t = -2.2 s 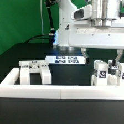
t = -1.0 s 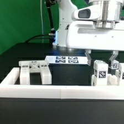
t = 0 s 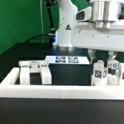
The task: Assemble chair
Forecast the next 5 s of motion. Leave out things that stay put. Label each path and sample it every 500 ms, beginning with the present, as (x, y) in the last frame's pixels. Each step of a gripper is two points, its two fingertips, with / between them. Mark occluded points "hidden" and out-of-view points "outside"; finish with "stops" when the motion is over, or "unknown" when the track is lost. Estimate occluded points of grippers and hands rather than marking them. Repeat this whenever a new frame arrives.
white chair leg: (100, 74) (101, 75) (101, 75) (101, 75) (101, 75) (101, 75) (100, 75) (98, 74) (97, 74) (99, 74) (99, 75)
white chair leg: (123, 76) (123, 76) (123, 76) (123, 76) (123, 76) (123, 76) (123, 76) (122, 74) (121, 72) (122, 74) (123, 76)
white chair seat: (109, 84) (109, 84) (109, 84) (109, 84) (109, 84) (109, 84) (108, 84) (108, 83) (108, 81) (108, 82) (108, 84)
gripper: (96, 65)/(105, 66) (99, 65)/(105, 67) (100, 65)/(104, 67) (94, 65)/(110, 68) (89, 66)/(111, 68) (89, 65)/(112, 67) (93, 65)/(107, 66) (94, 65)/(105, 66) (91, 65)/(99, 66) (96, 64)/(99, 66) (98, 64)/(98, 66)

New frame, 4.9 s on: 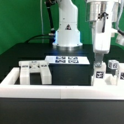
gripper: (98, 64)/(99, 66) (97, 64)/(96, 66) (95, 56)/(98, 59) (94, 55)/(98, 57) (91, 53)/(100, 56) (87, 53)/(102, 56) (83, 55)/(104, 57) (85, 55)/(107, 57) (85, 56)/(106, 57) (84, 58)/(106, 58) (85, 65)/(106, 66)

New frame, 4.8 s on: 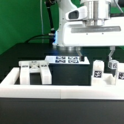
white chair leg: (98, 74) (98, 74) (98, 74) (97, 73) (92, 69) (88, 67) (84, 65) (80, 64) (73, 63) (66, 71) (66, 74)
white chair leg: (122, 75) (122, 75) (122, 75) (121, 74) (116, 70) (112, 67) (108, 64) (103, 61) (95, 62) (86, 72) (83, 78)
white chair seat: (107, 83) (107, 83) (107, 83) (106, 82) (101, 77) (98, 72) (95, 68) (91, 64) (85, 56) (80, 60) (81, 64)
gripper: (85, 61)/(106, 61) (83, 71)/(104, 72) (85, 78)/(105, 80) (90, 79)/(100, 80) (87, 77)/(97, 78) (78, 62)/(89, 62) (80, 60)/(90, 61) (76, 57)/(86, 58) (70, 51)/(80, 52) (65, 54)/(74, 56) (61, 53)/(77, 57)

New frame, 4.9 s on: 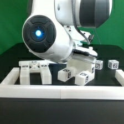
gripper: (62, 53)/(76, 56) (56, 59)/(74, 62) (49, 59)/(67, 61) (45, 62)/(65, 63) (42, 65)/(62, 65) (34, 64)/(55, 65) (30, 64)/(51, 64) (31, 64)/(51, 63) (32, 65)/(52, 64) (36, 72)/(55, 70) (36, 76)/(54, 74)

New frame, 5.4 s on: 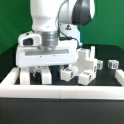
white chair backrest: (35, 71) (35, 71) (33, 70) (33, 64) (32, 59) (34, 55) (37, 48) (44, 40) (51, 38) (65, 38) (77, 38)
gripper: (37, 77)/(56, 76) (39, 77)/(49, 76) (39, 77)/(47, 76) (39, 71)/(47, 71) (36, 61)/(45, 61) (37, 61)/(45, 61) (38, 54)/(46, 55) (45, 43)/(53, 43) (47, 43)/(55, 43) (68, 40)/(75, 40) (73, 42)/(81, 42)

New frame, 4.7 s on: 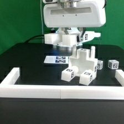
white chair leg: (87, 77) (87, 77) (87, 77) (87, 77) (87, 77) (87, 77) (87, 77) (87, 77) (85, 77) (85, 76) (84, 76)
white chair backrest: (71, 37) (81, 38) (83, 40) (83, 41) (82, 41) (81, 41) (84, 41) (85, 41) (85, 42) (86, 43) (83, 47)
gripper: (70, 41)/(78, 41) (81, 42)/(89, 42) (83, 44)/(92, 44) (83, 45)/(91, 46) (83, 45)/(91, 46) (83, 45)/(91, 45) (85, 45)/(94, 45) (86, 45)/(94, 46) (85, 46)/(93, 46) (86, 47)/(94, 47) (85, 49)/(93, 50)

